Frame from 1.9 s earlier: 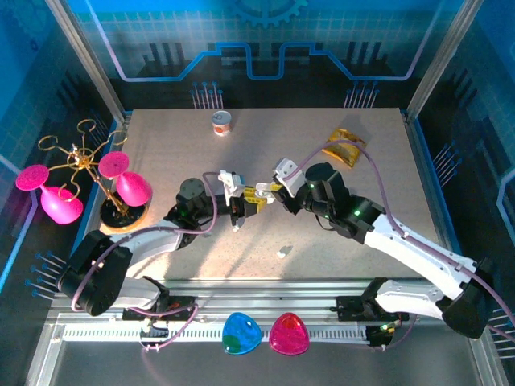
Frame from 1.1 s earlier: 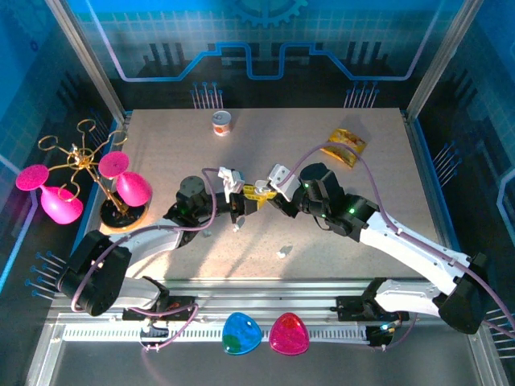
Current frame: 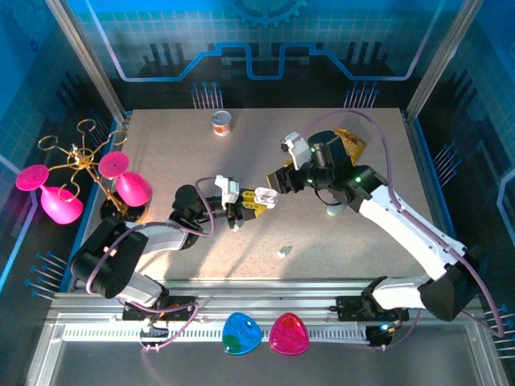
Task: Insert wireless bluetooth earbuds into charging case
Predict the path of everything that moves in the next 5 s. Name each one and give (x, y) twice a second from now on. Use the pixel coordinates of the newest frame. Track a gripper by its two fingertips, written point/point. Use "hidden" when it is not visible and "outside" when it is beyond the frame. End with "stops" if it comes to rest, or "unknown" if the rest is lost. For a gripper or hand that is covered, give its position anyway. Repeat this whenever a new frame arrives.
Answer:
white rectangular charging case: (266, 197) (264, 199) (264, 201) (263, 202) (266, 200) (268, 198) (279, 186) (290, 174) (295, 169) stops
left gripper: (266, 207)/(262, 195) (264, 207)/(261, 195) (264, 208)/(261, 196) (264, 208)/(261, 196) (264, 212)/(262, 192) (264, 215)/(262, 187) (256, 208)/(249, 188) (248, 202)/(236, 189) (236, 202)/(225, 188) (228, 202)/(220, 186) (227, 200)/(221, 186)
right gripper: (268, 176)/(283, 165) (270, 193)/(282, 178) (268, 194)/(280, 179) (267, 195)/(278, 180) (268, 199)/(277, 185) (270, 202)/(276, 189) (279, 189)/(285, 178) (288, 177)/(294, 168) (300, 167)/(312, 154) (306, 165)/(321, 149) (307, 166)/(320, 149)

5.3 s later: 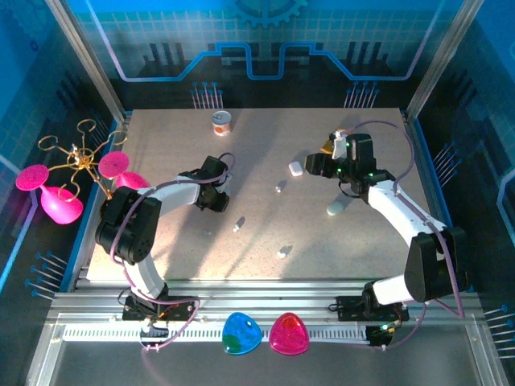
white oval charging case: (224, 193) (224, 193) (233, 190) (243, 186) (252, 186) (261, 192) (266, 189) (270, 184) (273, 180) (276, 177) (278, 173)
left gripper: (226, 198)/(222, 187) (227, 199)/(222, 187) (236, 196)/(230, 185) (245, 194)/(239, 182) (254, 195)/(247, 182) (263, 202)/(256, 187) (267, 202)/(257, 181) (269, 199)/(257, 172) (273, 195)/(260, 168) (277, 190)/(265, 166) (281, 185)/(269, 164)
right gripper: (307, 165)/(320, 149) (304, 167)/(320, 149) (297, 170)/(309, 156) (291, 173)/(297, 162) (281, 180)/(284, 171) (267, 191)/(270, 183) (269, 189)/(271, 181) (273, 184)/(277, 177) (277, 181)/(280, 174) (281, 180)/(282, 171) (285, 178)/(284, 168)

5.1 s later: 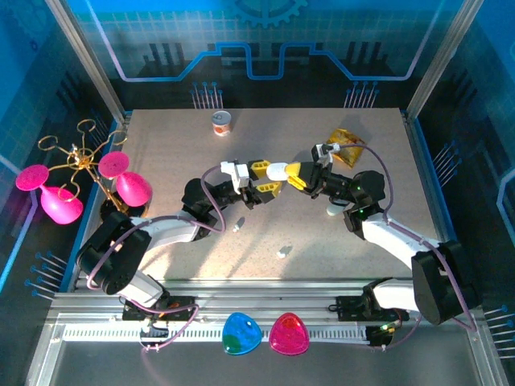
white oval charging case: (278, 172) (278, 172) (279, 173) (278, 176) (272, 179) (273, 186) (272, 186) (272, 187) (269, 186) (262, 182) (260, 182)
left gripper: (282, 184)/(270, 163) (282, 184)/(271, 163) (283, 185)/(272, 165) (280, 186)/(272, 169) (273, 188)/(267, 175) (272, 195)/(268, 181) (272, 195)/(267, 181) (271, 199)/(267, 185) (269, 199)/(264, 185) (263, 196)/(258, 181) (261, 197)/(255, 181)
right gripper: (286, 178)/(285, 167) (286, 178)/(285, 167) (286, 180)/(285, 167) (285, 181)/(289, 167) (284, 180)/(297, 166) (275, 191)/(293, 172) (277, 187)/(295, 169) (282, 183)/(300, 166) (292, 181)/(311, 168) (293, 190)/(312, 184) (285, 193)/(299, 185)

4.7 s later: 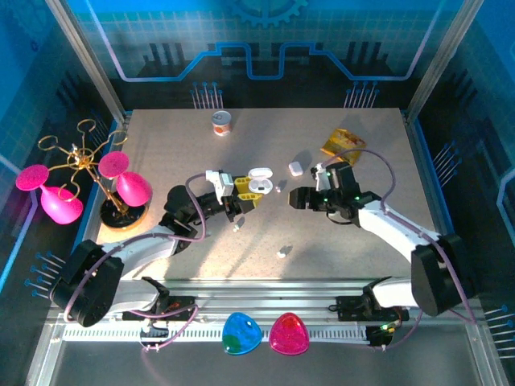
white earbud: (278, 189) (278, 189) hidden hidden hidden (272, 200) (272, 200) hidden hidden (271, 204) (269, 206)
right gripper: (290, 196)/(308, 191) (281, 191)/(293, 183) (273, 191)/(282, 182) (273, 194)/(281, 185) (272, 196)/(280, 188) (272, 197)/(280, 189) (270, 195)/(277, 186) (269, 207)/(276, 198) (267, 201)/(274, 193) (266, 202)/(274, 196) (266, 205)/(274, 199)

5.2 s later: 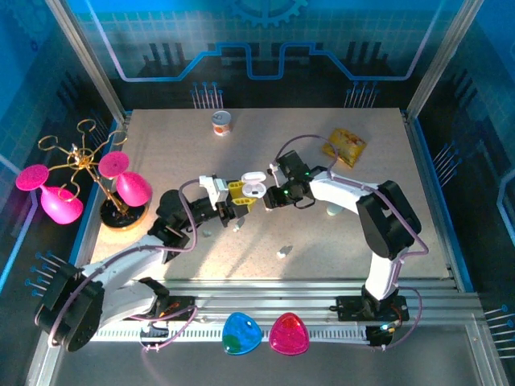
right gripper: (266, 207)/(274, 200) (262, 208)/(274, 202) (261, 211)/(272, 204) (261, 212)/(272, 205) (263, 206)/(276, 193) (266, 197)/(281, 178) (253, 195)/(265, 170) (252, 185)/(264, 162) (253, 177)/(267, 154) (252, 184)/(263, 159) (251, 186)/(262, 161)

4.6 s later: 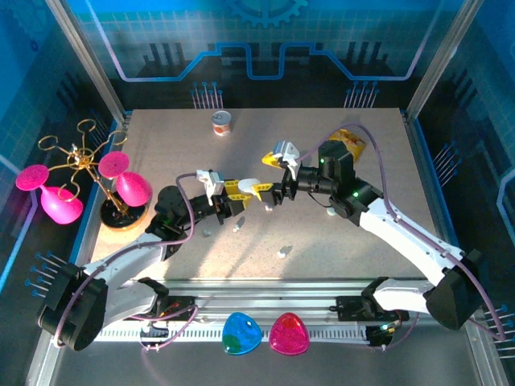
white oval charging case: (249, 187) (248, 186) (245, 182) (241, 174) (227, 164) (202, 152) (191, 144) stops
left gripper: (250, 196)/(243, 182) (249, 195)/(242, 181) (248, 193)/(240, 179) (245, 187)/(236, 174) (233, 178)/(222, 167) (213, 164)/(198, 157) (202, 155)/(188, 151) stops
right gripper: (252, 187)/(262, 160) (250, 186)/(261, 161) (253, 182)/(265, 160) (260, 174)/(275, 155) (263, 179)/(277, 164) (259, 197)/(271, 187) (259, 207)/(270, 198) (262, 213)/(271, 204) stops

